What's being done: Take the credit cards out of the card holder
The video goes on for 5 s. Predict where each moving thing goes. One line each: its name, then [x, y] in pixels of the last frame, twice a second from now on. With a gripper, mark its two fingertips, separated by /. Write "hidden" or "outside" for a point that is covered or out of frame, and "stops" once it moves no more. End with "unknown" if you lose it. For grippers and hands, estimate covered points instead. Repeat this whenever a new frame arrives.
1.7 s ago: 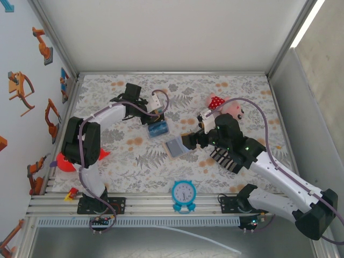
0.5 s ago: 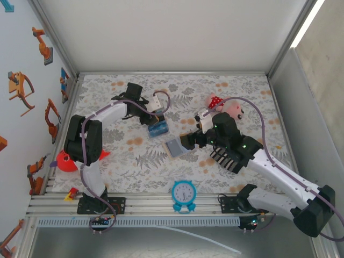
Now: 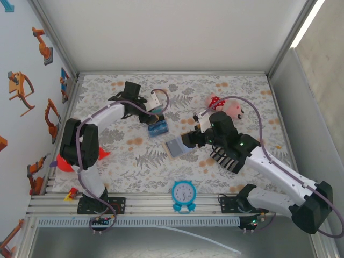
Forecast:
beige card holder with clear sleeves: [180, 145] [180, 145] [180, 145] [180, 145] [180, 145] [179, 146] [176, 148] [173, 149] stops
black credit card: [174, 148] [174, 148] hidden hidden hidden [173, 149] [169, 151] [166, 152] stops
robot's left gripper: [155, 109]/[158, 118] [133, 102]/[149, 113] [110, 122]/[129, 120] [106, 126]/[124, 120] [106, 128]/[124, 122] [103, 129]/[121, 123] [100, 128]/[118, 122] [102, 126]/[121, 120] [107, 124]/[125, 120] [112, 126]/[131, 123] [124, 133]/[144, 133]
robot's right gripper: [182, 135]/[194, 128] [179, 144]/[190, 138] [170, 148]/[178, 142] [170, 152]/[178, 146] [171, 152]/[177, 148] [171, 151]/[173, 150] [170, 152]/[171, 151] [171, 148]/[172, 147] [178, 146]/[179, 145] [185, 145]/[188, 145] [187, 143]/[191, 142]

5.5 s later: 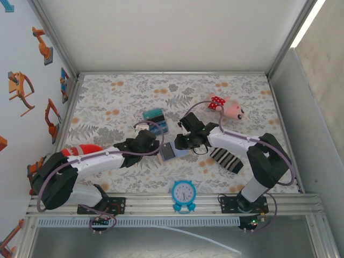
robot's right gripper: [176, 145]/[179, 145] [172, 148]/[176, 148] [171, 150]/[174, 150] [171, 150]/[173, 151] [170, 149]/[170, 150] [172, 148]/[173, 148] [173, 147]/[174, 147] [172, 146]/[173, 146] [172, 146]/[174, 147] [173, 147]/[175, 148] [171, 149]/[173, 150]

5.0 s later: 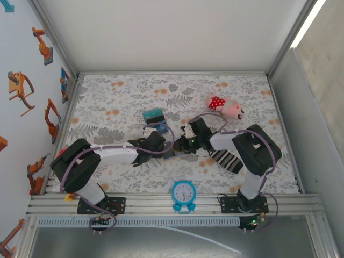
black credit card: [168, 150] [167, 150] [167, 150] [167, 149] [168, 148] [168, 147] [169, 147] [170, 146] [173, 145] [178, 144] [183, 140]
robot's left gripper: [141, 144]/[159, 146] [141, 144]/[159, 146] [141, 144]/[159, 146] [142, 143]/[159, 146] [142, 143]/[160, 146] [142, 143]/[160, 145] [142, 143]/[160, 145] [142, 143]/[160, 145] [142, 143]/[160, 145] [141, 143]/[159, 146] [140, 135]/[159, 138]
robot's right gripper: [171, 149]/[173, 150] [170, 147]/[171, 148] [167, 147]/[169, 148] [167, 146]/[168, 147] [168, 143]/[169, 144] [170, 142]/[170, 143] [171, 142]/[172, 143] [172, 142]/[172, 142] [175, 141]/[175, 141] [180, 139]/[180, 139] [187, 138]/[187, 138]

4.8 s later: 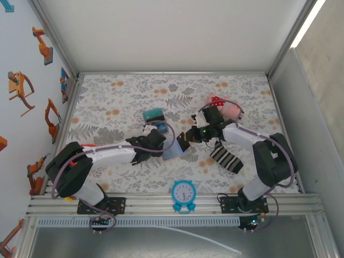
black credit card: [183, 142] [183, 137] [178, 141] [176, 143] [175, 141] [168, 137] [164, 130] [165, 128] [167, 130] [169, 134] [170, 137]
robot's left gripper: [140, 141]/[158, 144] [142, 125]/[160, 131] [162, 129]/[171, 141] [170, 139]/[172, 144] [172, 142]/[172, 143] [164, 139]/[164, 139] [160, 133]/[160, 133] [162, 132]/[162, 132] [157, 128]/[164, 135] [148, 118]/[162, 131] [161, 127]/[169, 136]
robot's right gripper: [185, 138]/[185, 138] [185, 134]/[185, 134] [178, 137]/[178, 137] [177, 140]/[177, 140] [176, 140]/[178, 135] [179, 131]/[185, 124] [173, 129]/[177, 125] [170, 127]/[170, 126] [172, 129]/[172, 129] [176, 134]/[176, 134] [175, 135]/[175, 135]

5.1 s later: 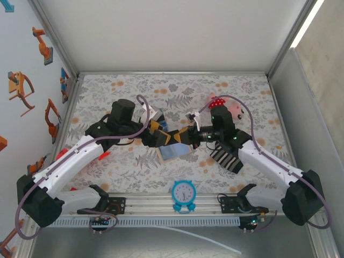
black credit card: [170, 138] [164, 132] [158, 127] [153, 121] [156, 115] [156, 117] stops
robot's left gripper: [162, 128]/[169, 137] [169, 138]/[169, 138] [161, 128]/[161, 128] [151, 123]/[152, 123] [156, 116]/[156, 116] [158, 117]/[158, 117] [156, 116]/[158, 119] [154, 114]/[156, 118] [154, 112]/[156, 115] [141, 101]/[155, 114] [113, 112]/[133, 116]
robot's right gripper: [174, 136]/[174, 136] [173, 138]/[173, 138] [175, 136]/[180, 129] [183, 130]/[193, 125] [185, 130]/[195, 127] [185, 130]/[195, 127] [185, 130]/[195, 127] [184, 131]/[194, 128] [183, 133]/[192, 129] [179, 142]/[186, 139] [169, 148]/[176, 144]

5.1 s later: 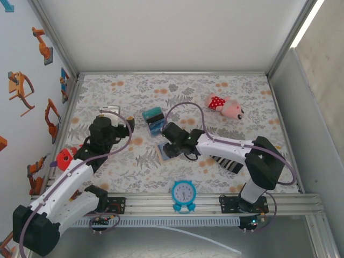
robot's left gripper: [108, 115]/[129, 117] [99, 124]/[120, 120] [99, 126]/[119, 122] [99, 127]/[119, 123] [98, 125]/[118, 121] [101, 125]/[121, 121] [114, 133]/[134, 131] [131, 144]/[150, 143] [139, 149]/[157, 149] stops
robot's right gripper: [167, 150]/[174, 145] [163, 154]/[169, 149] [161, 156]/[169, 150] [161, 154]/[167, 151] [164, 151]/[168, 149] [174, 147]/[180, 144] [185, 144]/[190, 143] [175, 143]/[177, 143] [171, 148]/[174, 147] [169, 149]/[172, 149] [167, 149]/[169, 149]

